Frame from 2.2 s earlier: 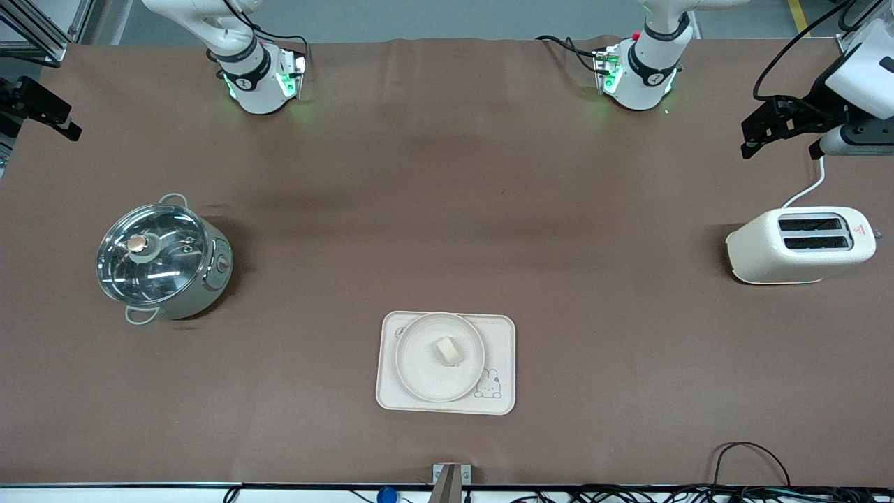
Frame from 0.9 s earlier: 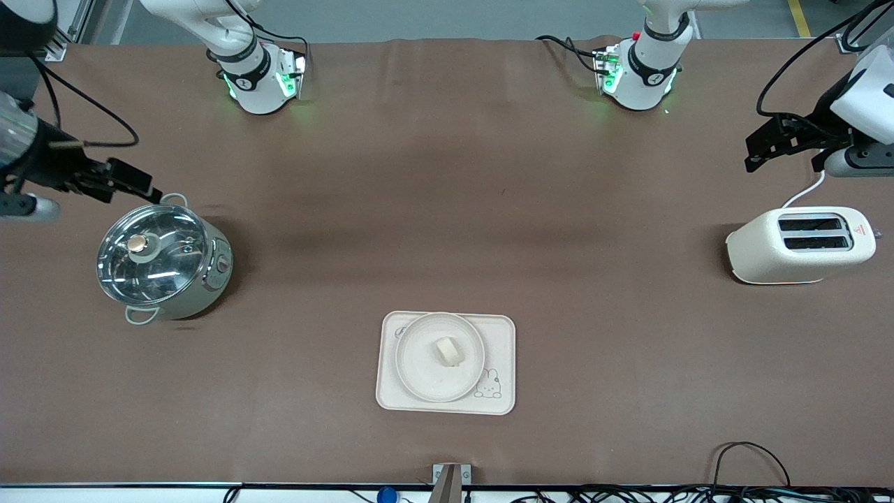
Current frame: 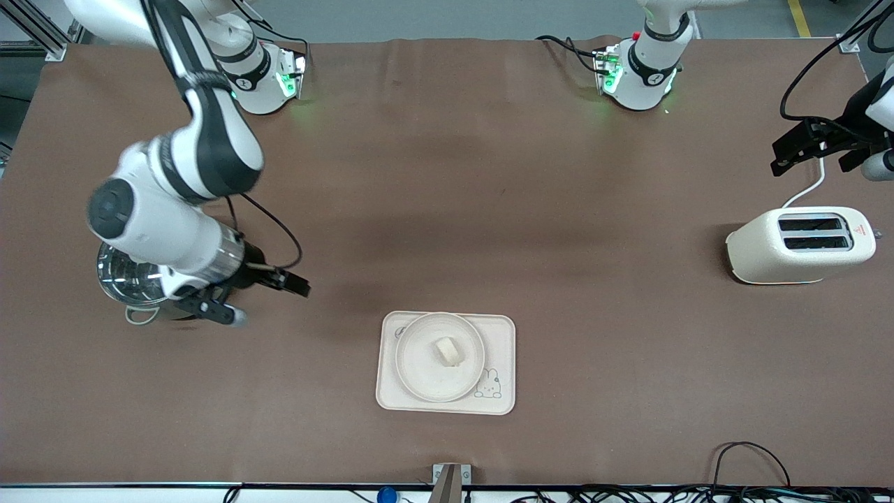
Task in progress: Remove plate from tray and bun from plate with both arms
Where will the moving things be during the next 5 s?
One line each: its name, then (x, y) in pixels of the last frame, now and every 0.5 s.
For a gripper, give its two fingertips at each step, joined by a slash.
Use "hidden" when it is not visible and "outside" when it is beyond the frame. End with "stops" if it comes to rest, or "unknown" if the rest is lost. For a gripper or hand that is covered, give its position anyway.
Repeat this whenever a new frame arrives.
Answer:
round white plate: (440, 356) (440, 356) (440, 356) (440, 356) (440, 356) (440, 356) (440, 361) (444, 366) (452, 358) (451, 314) (448, 266)
small pale bun: (447, 351) (447, 351) (447, 351) (447, 351) (447, 351) (447, 351) (450, 358) (455, 364) (465, 356) (464, 312) (459, 265)
robot's left gripper: (777, 171)/(840, 167) (789, 172)/(852, 166) (793, 173)/(856, 167) (796, 173)/(859, 166) (786, 172)/(849, 167) (760, 185)/(821, 182) (749, 201)/(809, 199) (734, 206)/(793, 206) (679, 231)/(734, 236) (596, 238)/(646, 237) (517, 244)/(560, 231)
robot's right gripper: (270, 283)/(307, 293) (315, 324)/(350, 335) (336, 352)/(368, 363) (370, 351)/(403, 359) (388, 351)/(414, 357) (393, 357)/(408, 360) (399, 362)/(400, 363) (397, 367)/(398, 367) (410, 361)/(411, 361) (409, 313)/(411, 313) (404, 261)/(406, 261)

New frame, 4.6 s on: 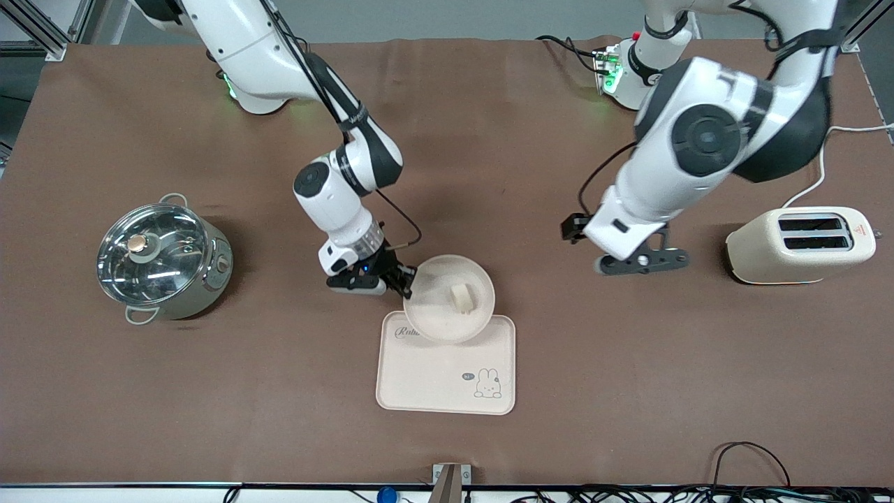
round white plate: (450, 299) (447, 257) stops
small pale bun: (462, 298) (458, 256) (457, 254) (457, 253) hidden hidden hidden hidden hidden (641, 314) (641, 314)
robot's left gripper: (575, 239)/(624, 234) (499, 249)/(539, 233) (462, 261)/(493, 238) (456, 257)/(482, 234) (447, 255)/(468, 236) (451, 257)/(458, 251) (488, 277)/(491, 274) (620, 310)/(622, 308) (637, 324)/(648, 309) (659, 321)/(691, 294) (734, 236)/(788, 220)
robot's right gripper: (407, 297)/(408, 297) (408, 254)/(410, 254) (418, 239)/(420, 239) (401, 254)/(409, 255) (382, 253)/(411, 257) (354, 239)/(387, 242) (247, 213)/(285, 218) (101, 176)/(150, 187) (32, 169)/(90, 174) (51, 154)/(112, 153) (47, 153)/(108, 153)

